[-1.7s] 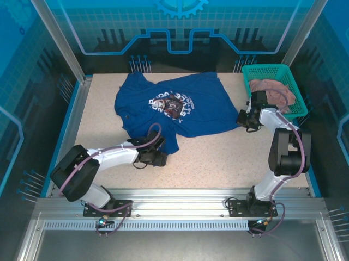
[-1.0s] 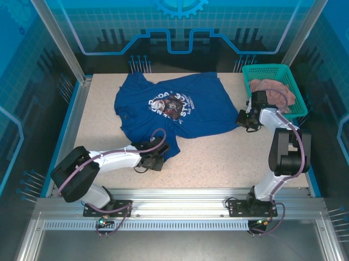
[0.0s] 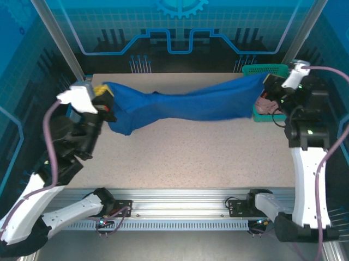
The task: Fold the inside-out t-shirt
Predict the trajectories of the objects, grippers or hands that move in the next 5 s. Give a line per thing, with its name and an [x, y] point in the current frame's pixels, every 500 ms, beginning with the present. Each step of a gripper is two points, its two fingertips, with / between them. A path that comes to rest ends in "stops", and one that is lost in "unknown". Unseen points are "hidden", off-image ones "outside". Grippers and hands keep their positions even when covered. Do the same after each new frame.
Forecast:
blue t-shirt: [183, 104] [178, 116] [176, 123] [172, 129] [170, 130] [171, 130] [174, 127] stops
robot's left gripper: [106, 86]/[107, 86] [41, 50]/[41, 50] [103, 28]/[103, 27] [135, 77]/[147, 75] [129, 95]/[141, 90] [130, 100]/[141, 94] [136, 97]/[146, 91] [138, 90]/[148, 84] [134, 77]/[144, 69] [147, 99]/[157, 93] [147, 110]/[158, 104]
robot's right gripper: [269, 76]/[270, 76] [311, 80]/[311, 80] [261, 61]/[262, 61] [220, 91]/[229, 92] [220, 120]/[229, 121] [231, 129]/[239, 131] [233, 128]/[240, 131] [232, 125]/[240, 128] [242, 132]/[251, 136] [242, 147]/[249, 151] [244, 149]/[246, 150]

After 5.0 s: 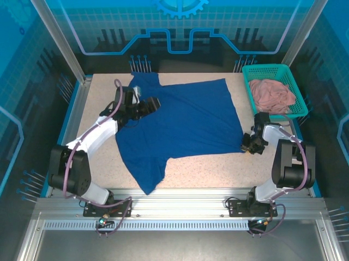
blue t-shirt: [174, 125] [174, 125] [174, 125] [174, 125] [174, 125] [174, 124] [174, 120] [174, 115] [173, 111] stops
robot's left gripper: [146, 110]/[158, 104] [137, 167]/[149, 163] [135, 187]/[146, 185] [139, 189]/[149, 188] [143, 189]/[148, 189] [146, 182]/[146, 182] [136, 163]/[137, 163] [135, 141]/[136, 141] [132, 123]/[132, 123] [128, 117]/[128, 116] [128, 112]/[128, 112]
robot's right gripper: [244, 149]/[246, 150] [244, 149]/[245, 149] [244, 148]/[245, 148] [244, 148]/[245, 148] [244, 148]/[245, 148] [244, 147]/[244, 148] [244, 142]/[244, 143] [243, 127]/[244, 127] [239, 120]/[239, 120] [236, 115]/[236, 115] [235, 112]/[235, 113]

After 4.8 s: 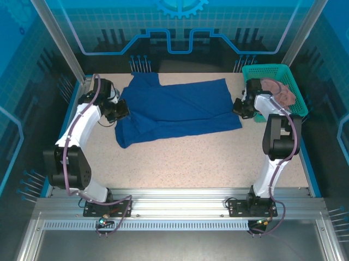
robot's left gripper: [127, 114]/[127, 114] [129, 108]/[130, 108] [126, 109]/[133, 105] [135, 126]/[144, 120] [139, 125]/[147, 120] [144, 119]/[148, 116] [149, 108]/[149, 108] [136, 125]/[143, 121] [141, 128]/[147, 125] [143, 124]/[146, 123] [145, 112]/[146, 112]
robot's right gripper: [235, 113]/[236, 113] [234, 112]/[235, 113] [229, 105]/[235, 107] [216, 115]/[223, 116] [215, 115]/[223, 116] [216, 117]/[223, 118] [217, 117]/[224, 119] [216, 118]/[224, 120] [210, 114]/[222, 115] stops

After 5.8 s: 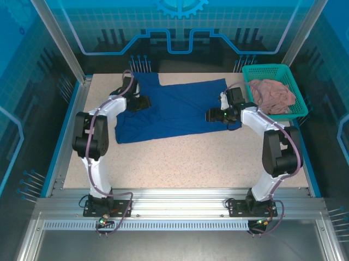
blue t-shirt: [173, 109] [173, 110] [175, 122] [176, 127] [176, 128] [176, 128] [175, 128] [174, 131] [172, 136] stops
robot's left gripper: [139, 108]/[148, 105] [128, 125]/[136, 121] [126, 135]/[134, 130] [132, 131]/[140, 125] [141, 127]/[148, 121] [137, 124]/[146, 117] [141, 121]/[150, 113] [136, 125]/[144, 117] [132, 104]/[142, 96] [133, 91]/[144, 86] [137, 97]/[147, 93]
robot's right gripper: [208, 118]/[221, 119] [220, 123]/[231, 126] [226, 140]/[235, 144] [225, 129]/[234, 132] [229, 130]/[235, 133] [230, 128]/[237, 131] [218, 119]/[227, 122] [224, 127]/[230, 129] [225, 112]/[234, 115] [220, 109]/[229, 112] [218, 110]/[227, 113]

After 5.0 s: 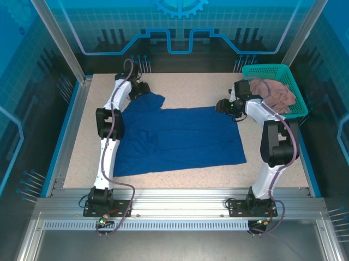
blue t-shirt: [172, 136] [173, 136] [173, 135] [173, 135] [173, 135] [174, 136] [174, 140] [175, 143] [175, 145] stops
robot's left gripper: [137, 97]/[147, 93] [142, 94]/[144, 93] [143, 93]/[144, 93] [144, 93]/[144, 93] [143, 95]/[143, 95] [139, 89]/[139, 89] [135, 104]/[135, 104] [131, 116]/[131, 116] [130, 123]/[130, 123] [128, 142]/[135, 138] [129, 134]/[139, 129]
robot's right gripper: [218, 110]/[227, 113] [219, 109]/[228, 112] [221, 105]/[231, 108] [226, 106]/[234, 108] [230, 104]/[230, 104] [232, 102]/[232, 102] [239, 118]/[239, 118] [241, 122]/[241, 122] [241, 127]/[241, 127] [237, 129]/[245, 131] [199, 127]/[208, 127]

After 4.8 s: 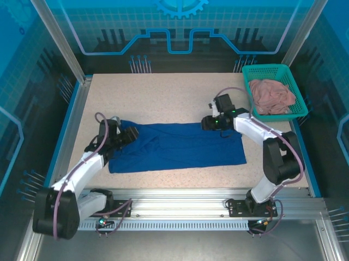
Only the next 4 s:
robot's left gripper: [125, 137]/[135, 132] [137, 124]/[148, 120] [145, 127]/[148, 126] [154, 148]/[159, 147] [131, 141]/[142, 135] [128, 146]/[138, 140] [125, 147]/[136, 141] [112, 144]/[127, 133] [111, 146]/[126, 136]
robot's right gripper: [205, 125]/[214, 125] [199, 127]/[207, 127] [199, 127]/[208, 127] [201, 129]/[210, 128] [172, 140]/[180, 138] [158, 148]/[161, 147] [162, 150]/[162, 150] [163, 150]/[170, 149] [174, 145]/[181, 146]

